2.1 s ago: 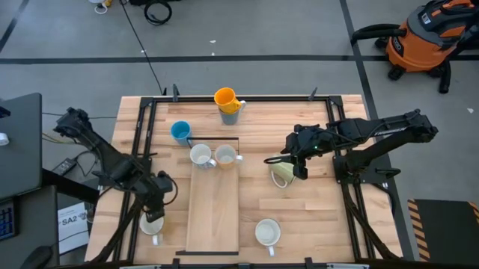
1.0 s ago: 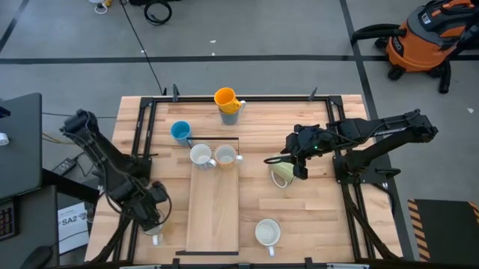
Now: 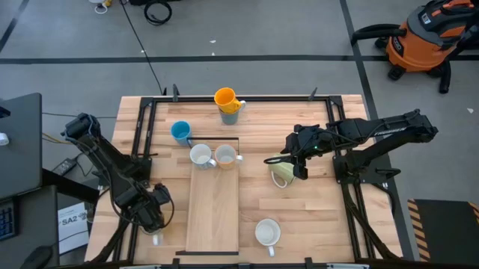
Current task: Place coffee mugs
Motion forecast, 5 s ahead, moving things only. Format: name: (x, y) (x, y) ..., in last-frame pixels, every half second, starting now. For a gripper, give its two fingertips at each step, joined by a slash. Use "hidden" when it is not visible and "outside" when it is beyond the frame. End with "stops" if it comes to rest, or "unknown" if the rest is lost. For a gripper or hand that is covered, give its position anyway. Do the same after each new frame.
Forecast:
yellow mug with white interior and handle: (153, 225) (158, 221) (162, 211) (185, 183) (191, 185) (198, 183) (199, 182) (200, 181) (201, 178) stops
robot's left gripper: (155, 208)/(157, 213) (155, 209)/(155, 210) (155, 198)/(156, 199) (176, 172)/(177, 173) (183, 174)/(184, 175) (190, 173)/(191, 173) (191, 173)/(192, 174) (191, 172)/(192, 173) (189, 171)/(193, 174) (188, 171)/(192, 174) (185, 172)/(187, 177)
robot's right gripper: (280, 160)/(281, 154) (280, 160)/(281, 154) (280, 160)/(281, 154) (280, 160)/(281, 154) (280, 160)/(281, 154) (280, 160)/(281, 154) (280, 160)/(281, 154) (280, 160)/(281, 154) (280, 160)/(281, 154) (280, 160)/(281, 154) (288, 167)/(289, 162)

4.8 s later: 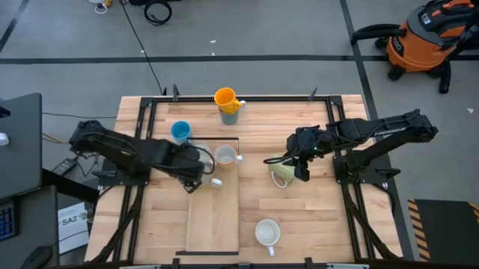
light green mug: (284, 169) (284, 169) (284, 169) (284, 169) (284, 168) (282, 164) (278, 162) (273, 160) (278, 160) (288, 162) (293, 166)
robot's left gripper: (186, 170)/(189, 175) (185, 182)/(188, 187) stops
robot's right gripper: (283, 164)/(283, 158) (292, 175)/(294, 169) (299, 185)/(302, 181) (293, 183)/(296, 180) (288, 181)/(291, 178) (284, 172)/(287, 170) (284, 165)/(285, 164) (280, 166)/(280, 166) (280, 167)/(280, 167) (299, 172)/(299, 172) (295, 178)/(296, 177)

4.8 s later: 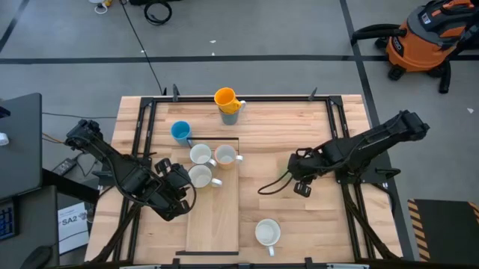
light green mug: (293, 165) (293, 166) (293, 167) (292, 167) (292, 167) (292, 167) (292, 167) (292, 167) (290, 169) (287, 172) (280, 174)
robot's right gripper: (298, 178)/(298, 177) (293, 176)/(293, 174) (290, 178)/(291, 173) (282, 182)/(282, 175) (275, 168)/(274, 160) (285, 159)/(284, 152) (292, 154)/(292, 148) (292, 158)/(292, 151) (293, 161)/(293, 154) (291, 162)/(291, 161) (283, 168)/(283, 167)

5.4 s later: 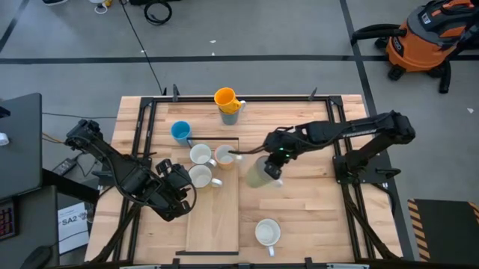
light green mug: (262, 173) (244, 176) (238, 176) (235, 176) (234, 176) (232, 176) stops
robot's right gripper: (265, 163)/(265, 163) (247, 168)/(247, 167) (242, 168)/(242, 167) (238, 167)/(238, 166) (234, 166)/(235, 165) (233, 167)/(234, 165) (230, 167)/(231, 163) (230, 165)/(231, 161) (224, 160)/(226, 156) (229, 146)/(229, 141) (235, 111)/(235, 106)

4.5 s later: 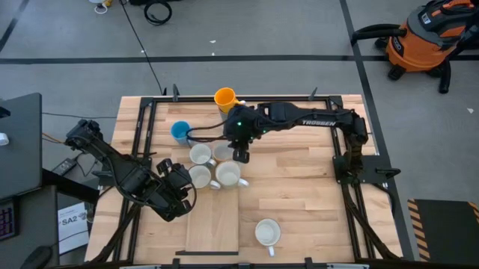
bright orange-yellow mug: (228, 101) (228, 101) (228, 101) (228, 101) (228, 101) (228, 101) (227, 101) (227, 99) (224, 109) (220, 134) (215, 160)
robot's left gripper: (189, 182)/(192, 188) (189, 182)/(192, 188) (189, 182)/(192, 188) (189, 182)/(192, 188) (190, 183)/(192, 188) (190, 182)/(192, 188) (190, 182)/(192, 188) (190, 182)/(192, 188) (190, 183)/(192, 188) (190, 182)/(192, 188) (185, 192)/(187, 198)
robot's right gripper: (229, 146)/(229, 141) (235, 111)/(235, 106) (243, 94)/(244, 90) (236, 99)/(238, 95) (236, 102)/(237, 98) (237, 105)/(238, 102) (237, 104)/(238, 102) (237, 103)/(237, 101) (235, 96)/(236, 94) (232, 106)/(233, 104) (228, 150)/(228, 147)

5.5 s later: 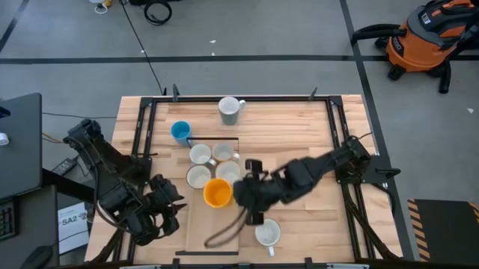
bright orange-yellow mug: (219, 194) (223, 204) (225, 204) (224, 199) stops
robot's left gripper: (184, 199)/(186, 205) (186, 201)/(188, 207) (186, 201)/(188, 207) (186, 201)/(188, 206) (186, 201)/(188, 206) (187, 201)/(189, 206) (187, 201)/(189, 206) (188, 196)/(190, 202) (185, 146)/(189, 150) (162, 112)/(167, 113) (161, 121)/(166, 121)
robot's right gripper: (236, 194)/(236, 191) (238, 207)/(238, 204) (238, 208)/(239, 205) (237, 202)/(238, 200) (237, 204)/(238, 200) (237, 205)/(238, 200) (238, 205)/(239, 199) (255, 195)/(255, 188) (287, 142)/(289, 136) (291, 119)/(293, 114) (289, 117)/(290, 111)

